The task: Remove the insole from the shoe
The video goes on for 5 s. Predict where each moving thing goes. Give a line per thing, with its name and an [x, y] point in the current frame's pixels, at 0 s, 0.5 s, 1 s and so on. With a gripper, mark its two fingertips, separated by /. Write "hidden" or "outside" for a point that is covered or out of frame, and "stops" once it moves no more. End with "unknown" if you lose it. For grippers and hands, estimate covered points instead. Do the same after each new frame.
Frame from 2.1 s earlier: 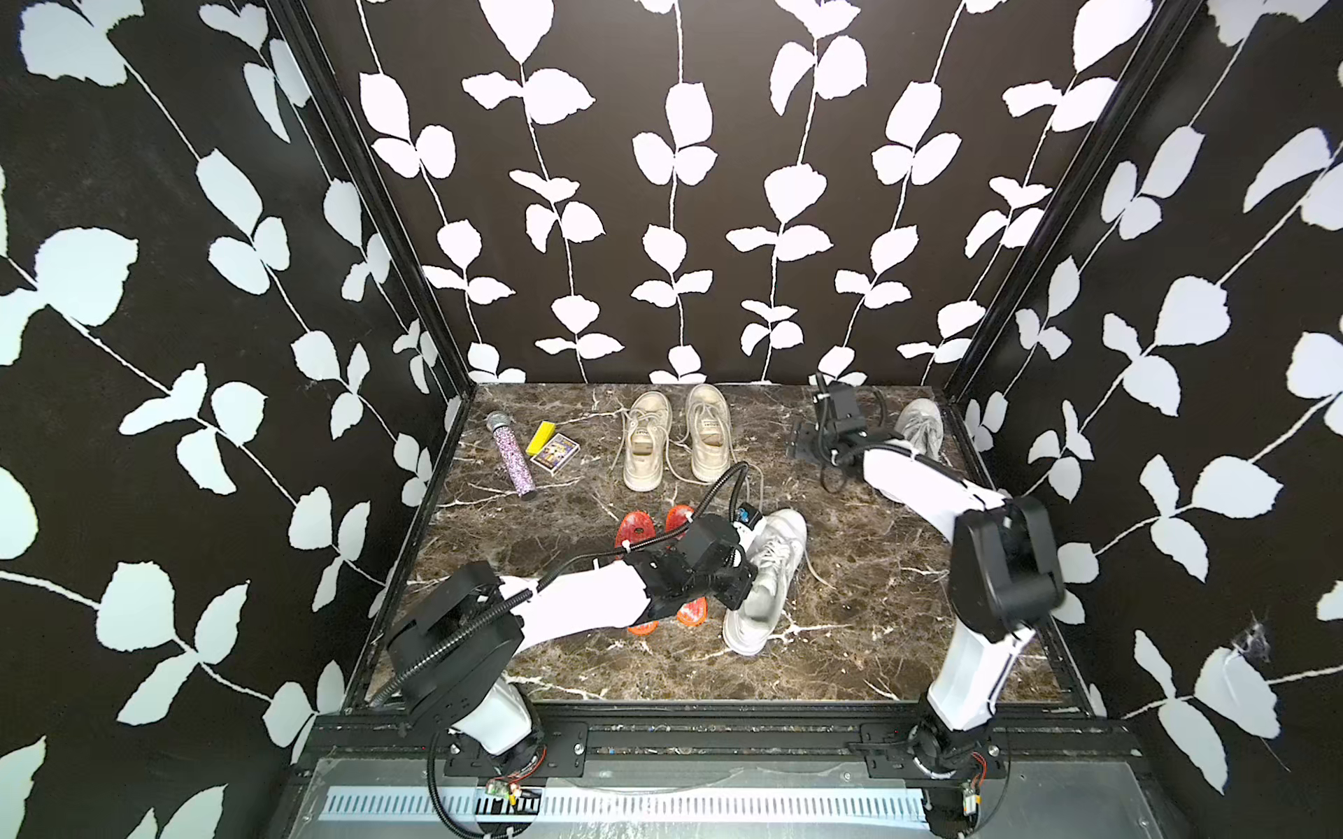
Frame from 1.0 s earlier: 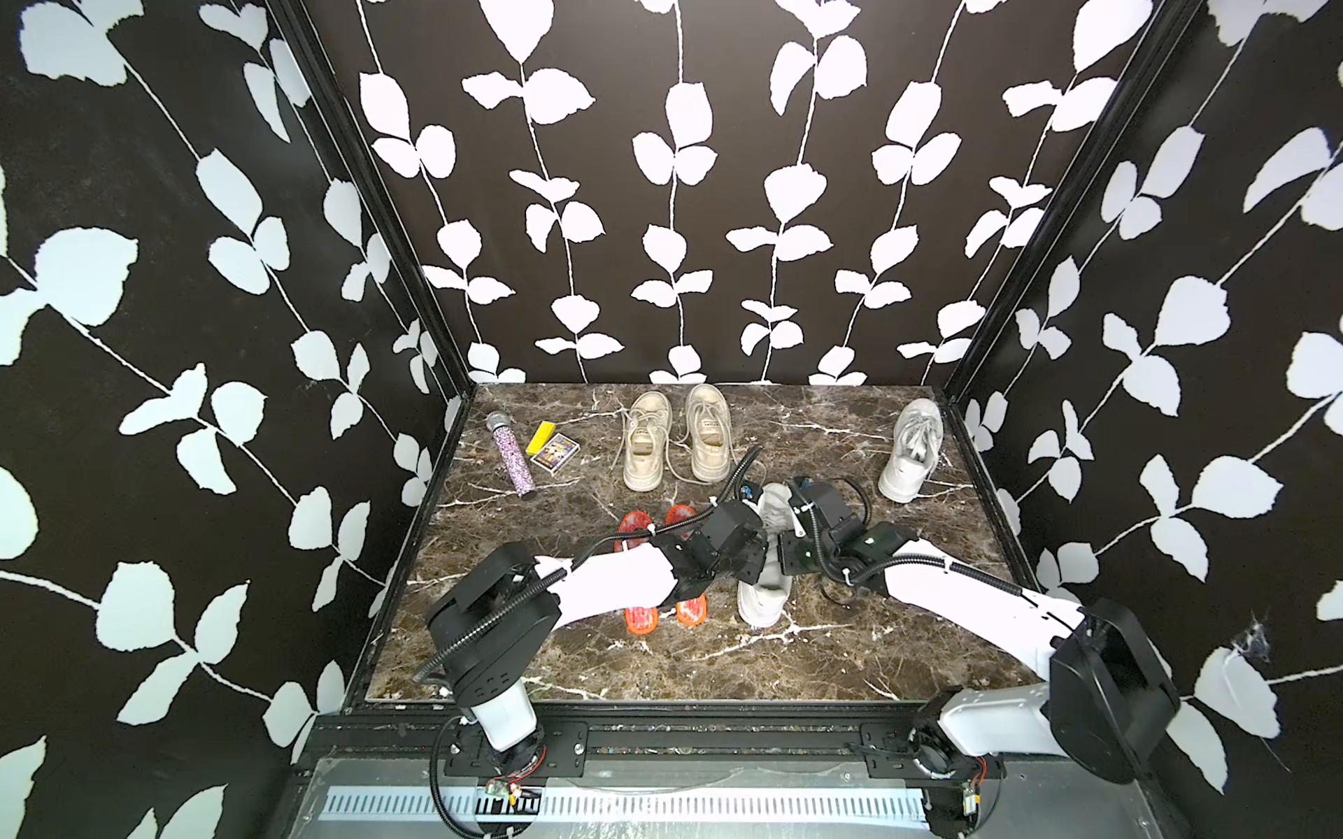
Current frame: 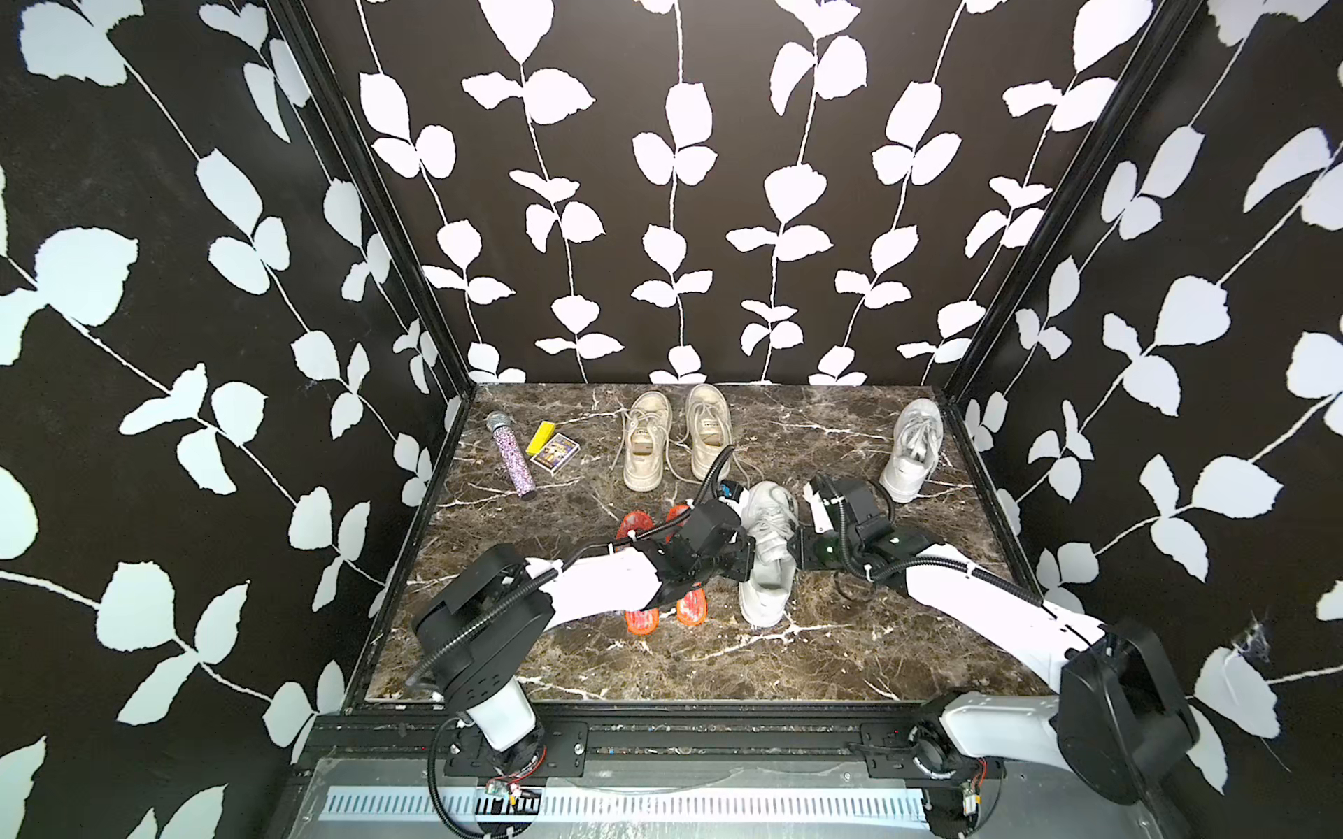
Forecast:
left gripper: [755, 547]/[745, 581] [762, 550]/[747, 581] [802, 554]/[781, 581] [797, 560]/[772, 589] [798, 557]/[774, 584] [799, 554]/[775, 578] [797, 551]/[774, 574] [791, 551]/[769, 573] [785, 550]/[764, 571] [784, 546]/[766, 565] [785, 543]/[768, 561]
right gripper: [799, 537]/[799, 566] [814, 543]/[816, 575] [825, 545]/[827, 579] [831, 545]/[835, 579] [834, 546]/[838, 581] [837, 547]/[842, 582] [834, 546]/[838, 581] [819, 543]/[823, 576] [805, 540]/[808, 571] [798, 552]/[807, 584] [790, 556]/[802, 589]

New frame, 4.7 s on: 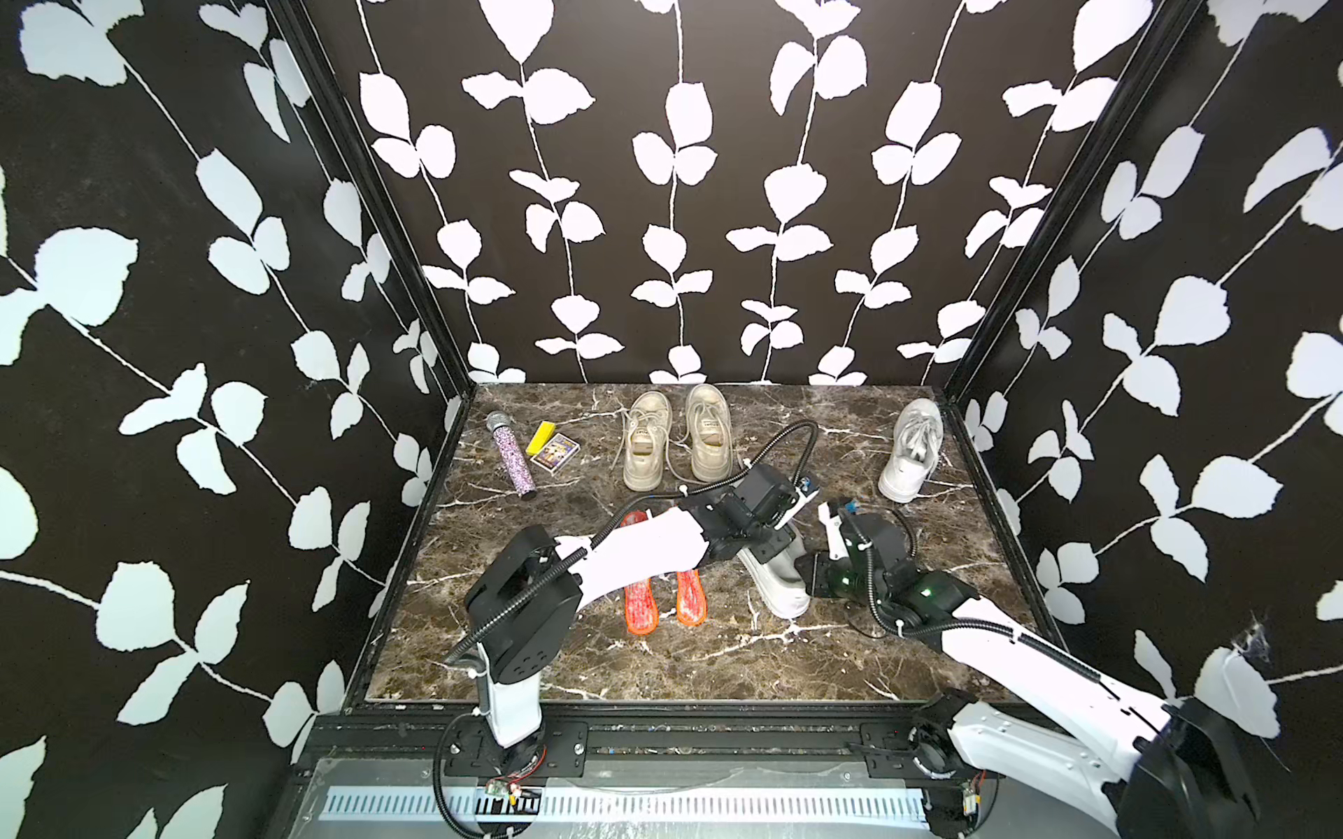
white sneaker: [766, 552] [766, 552] [770, 550] [769, 543] [768, 537] [778, 545] [785, 556] [791, 561] stops
left gripper: [785, 543]/[768, 562] [785, 543]/[768, 560] [783, 543]/[768, 560] [774, 538]/[761, 555] [766, 533]/[753, 550] [771, 542]/[759, 558] [779, 543]/[766, 560] [782, 556]/[767, 576] [786, 566]/[770, 589] stops
right gripper: [797, 560]/[810, 594] [785, 554]/[797, 585] [781, 552]/[789, 579] [774, 543]/[782, 568] [768, 535]/[774, 558] [776, 545]/[783, 567] [787, 556]/[793, 579] [793, 557]/[796, 578] stops

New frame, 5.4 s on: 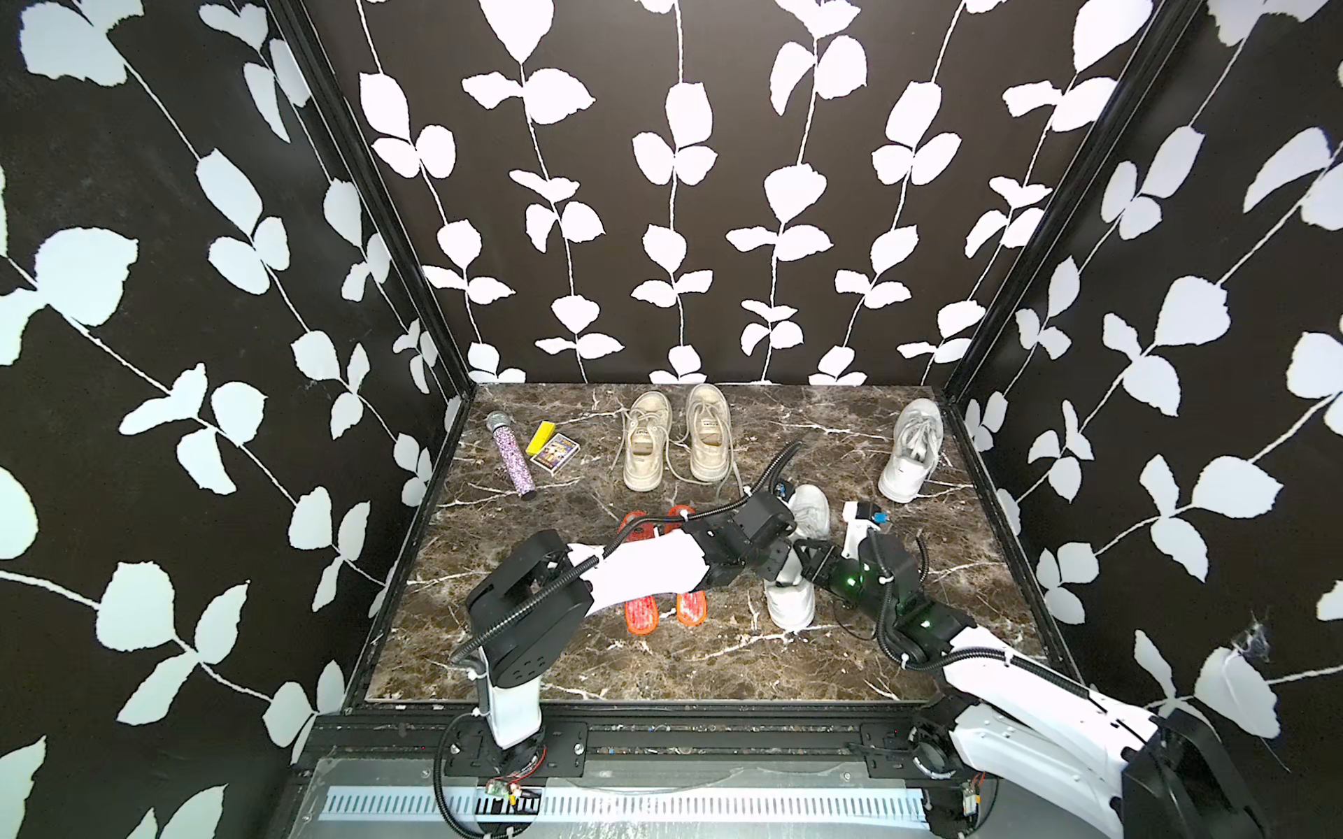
white sneaker: [797, 558] [799, 551] [802, 539] [794, 507] [780, 467] [773, 434] stops
white insole: hidden [795, 554] [804, 540] [820, 526] [820, 530] [785, 566] [747, 571] stops
left gripper: [785, 566]/[776, 577] [785, 559]/[776, 569] [790, 545]/[781, 554] [783, 505]/[775, 514] [771, 460]/[763, 469] [768, 432]/[760, 440] [772, 426]/[760, 440] [740, 453]/[726, 475] [692, 508]/[679, 530] [665, 529]/[654, 557] [655, 543]/[642, 571]
right gripper: [795, 543]/[797, 554] [801, 538]/[801, 544] [820, 536]/[819, 542] [839, 533]/[837, 539] [836, 537]/[835, 543] [802, 563]/[802, 569] [766, 566]/[766, 573] [771, 563]/[773, 588] [798, 546]/[796, 580] [852, 488]/[849, 515] [892, 432]/[888, 457]

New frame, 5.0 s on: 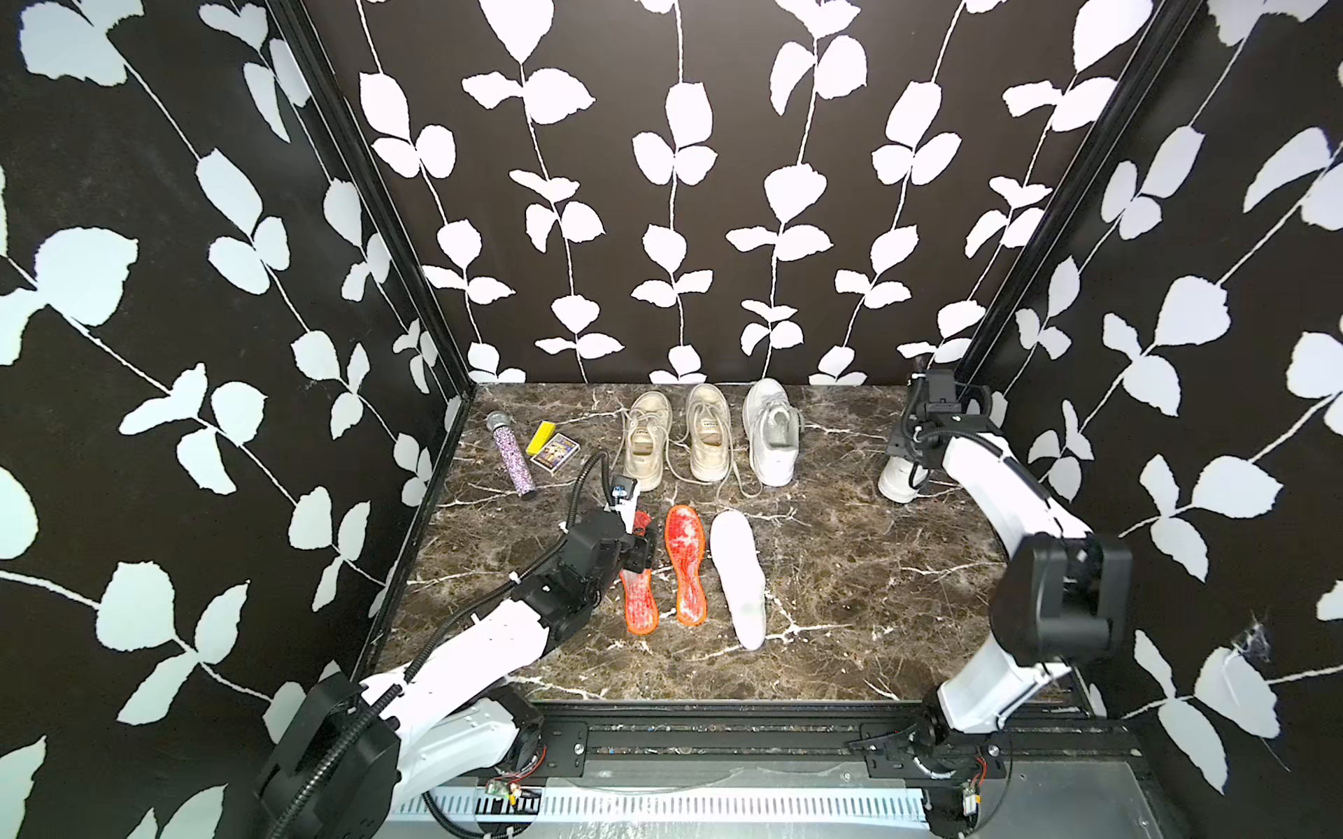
white sneaker: [911, 451] [911, 451] [915, 457] [911, 479] [866, 514] [818, 551] [800, 558] stops
left gripper: [655, 543]/[642, 571] [655, 543]/[642, 571] [661, 539]/[648, 567] [669, 531]/[656, 560] [690, 532]/[677, 561] [711, 533]/[699, 562] [736, 539]/[722, 570] [767, 551]/[750, 582] [789, 556]/[771, 587] stops
right gripper: [892, 432]/[888, 457] [894, 438]/[896, 461] [892, 448]/[894, 463] [886, 465]/[888, 477] [844, 509]/[846, 522] [800, 555]/[802, 569] [791, 551]/[794, 574] [814, 537]/[817, 570] [827, 545]/[830, 578] stops

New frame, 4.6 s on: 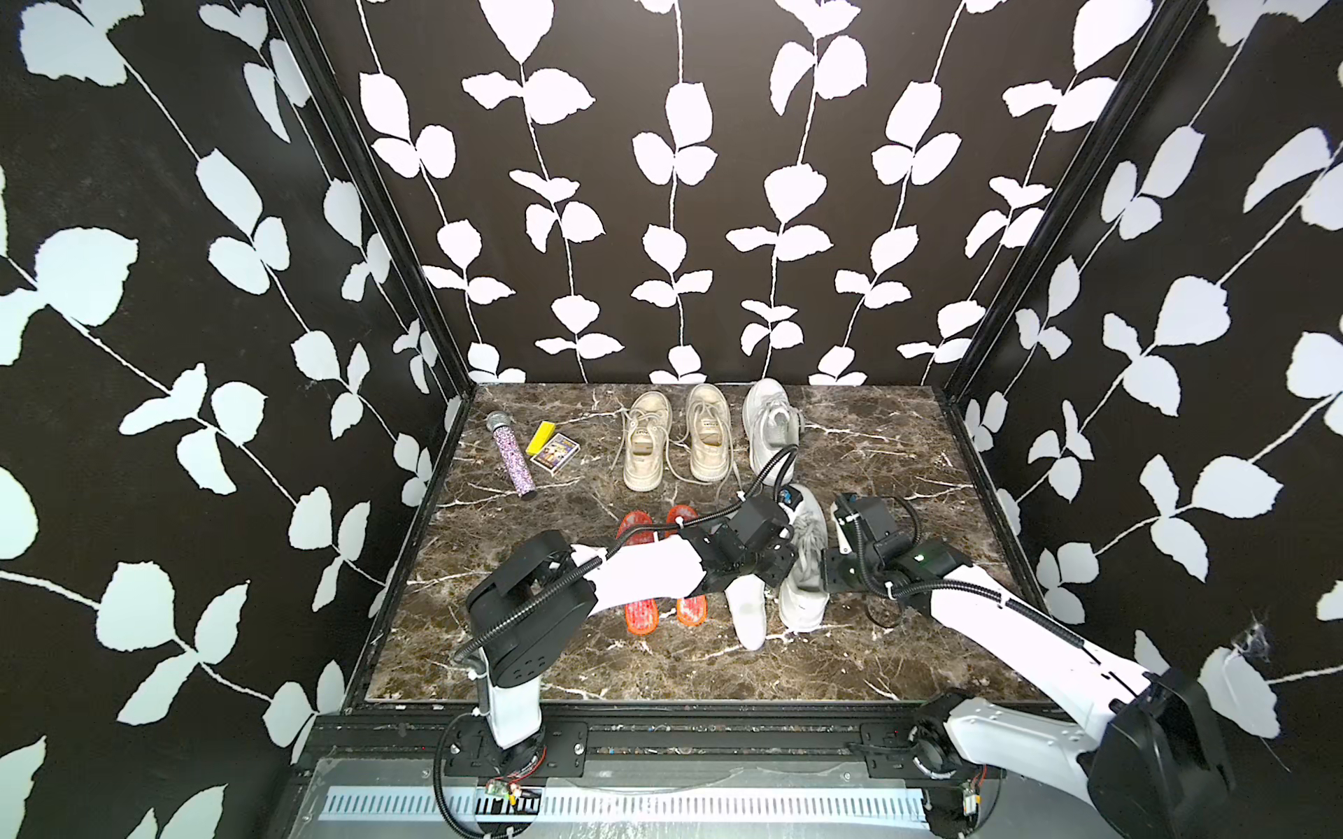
right gripper: [823, 558]/[827, 589] [824, 552]/[828, 584] [833, 545]/[836, 579] [852, 537]/[854, 572] [875, 535]/[873, 568] [857, 537]/[859, 566] [838, 538]/[845, 563] [828, 538]/[837, 561] [824, 537]/[834, 560] [821, 540]/[827, 552] [836, 539]/[838, 547]

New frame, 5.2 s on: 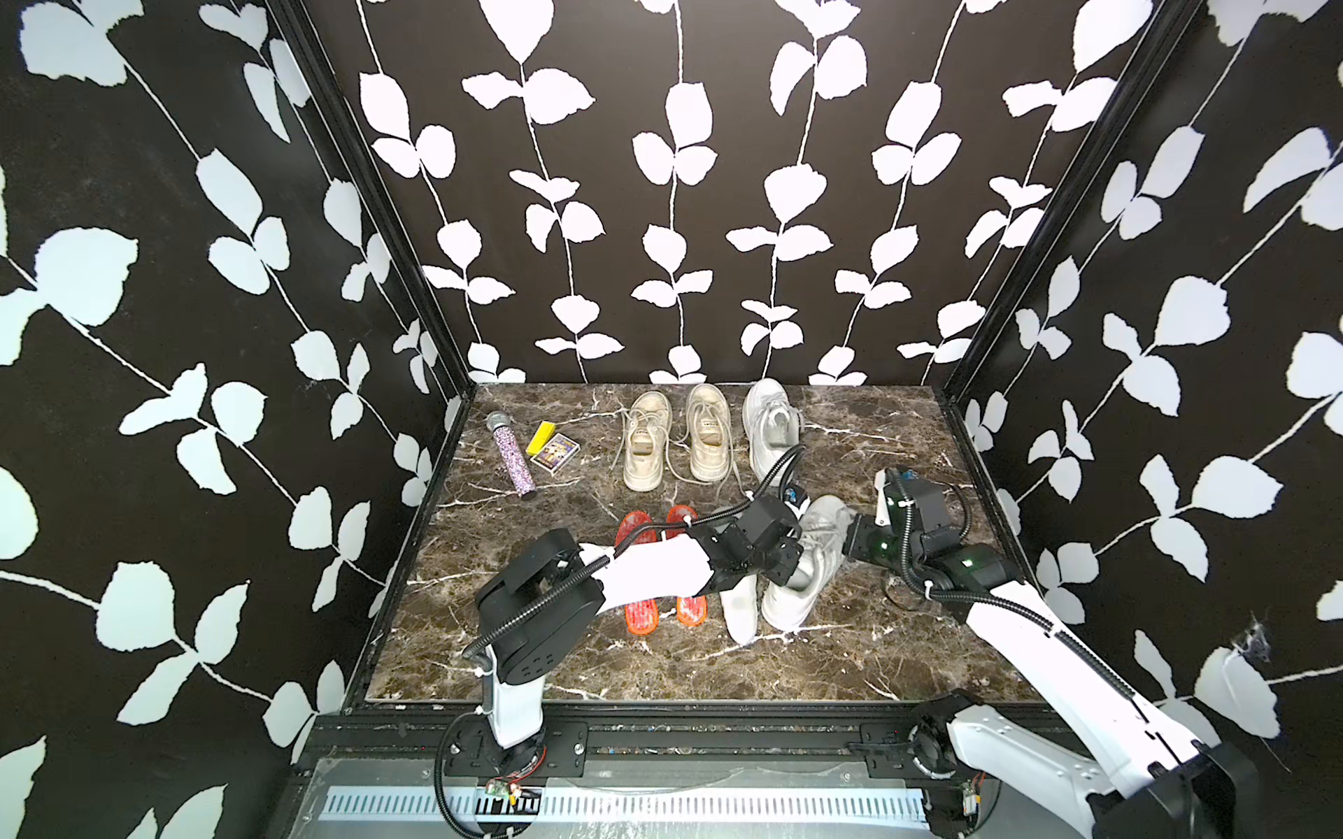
right gripper: [846, 537]/[846, 545] [875, 522]/[875, 531] [925, 505]/[923, 514] [941, 494]/[937, 511] [896, 507]/[890, 534] [868, 522]/[866, 546] [840, 537]/[842, 559] [840, 539]/[841, 550] [883, 530]/[883, 538] [933, 514]/[933, 522] [947, 514]/[947, 522]

